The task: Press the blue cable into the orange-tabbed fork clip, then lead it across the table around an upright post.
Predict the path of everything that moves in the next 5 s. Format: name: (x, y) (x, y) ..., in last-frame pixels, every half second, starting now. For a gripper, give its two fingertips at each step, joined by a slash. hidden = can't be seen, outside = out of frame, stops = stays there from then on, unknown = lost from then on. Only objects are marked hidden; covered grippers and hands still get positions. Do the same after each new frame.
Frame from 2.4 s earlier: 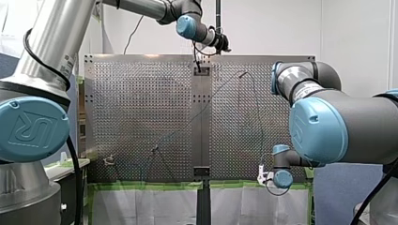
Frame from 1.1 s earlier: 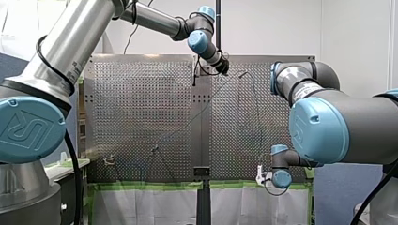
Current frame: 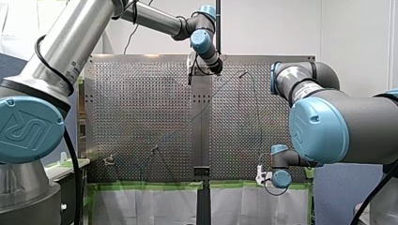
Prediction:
blue cable: (210, 101) (210, 101) (210, 101) (210, 101) (210, 101) (210, 101) (207, 98) (203, 91) (206, 98) (208, 101) (210, 103)
left gripper: (221, 75)/(218, 76) (229, 66)/(226, 67) (239, 66)/(236, 67) (244, 67)/(241, 69) (240, 71)/(237, 73) (237, 74)/(234, 76) (231, 70)/(228, 71) (235, 52)/(232, 54) (238, 64)/(235, 66) (235, 77)/(232, 79) (234, 85)/(231, 86)

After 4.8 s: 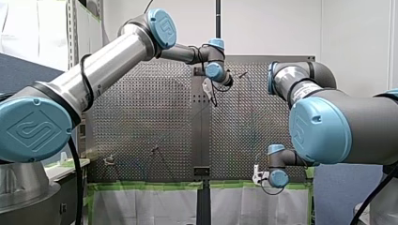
left gripper: (233, 85)/(230, 86) (235, 85)/(232, 86) (241, 80)/(238, 82) (246, 76)/(243, 78) (247, 76)/(244, 78) (245, 76)/(242, 78) (239, 77)/(236, 78) (235, 77)/(232, 78) (233, 76)/(229, 77) (231, 74)/(228, 75) (229, 59)/(226, 61)

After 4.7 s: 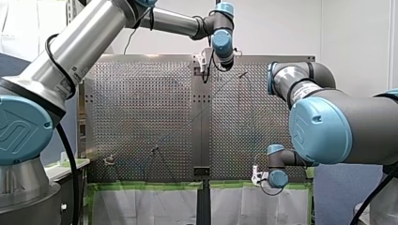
left gripper: (231, 68)/(228, 69) (228, 54)/(225, 55) (225, 41)/(222, 43) (222, 37)/(220, 39) (222, 47)/(220, 49) (222, 58)/(220, 61) (219, 69)/(217, 71) (216, 81)/(214, 83) (209, 100)/(206, 103) (199, 120)/(196, 123) (190, 129)/(187, 131)

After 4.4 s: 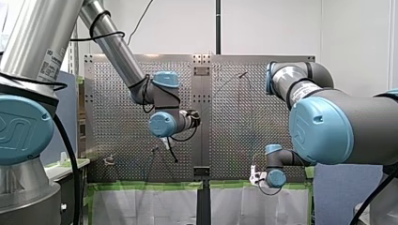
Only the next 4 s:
left gripper: (200, 119)/(198, 121) (192, 127)/(189, 130) (183, 136)/(180, 138) (176, 142)/(173, 145) stops

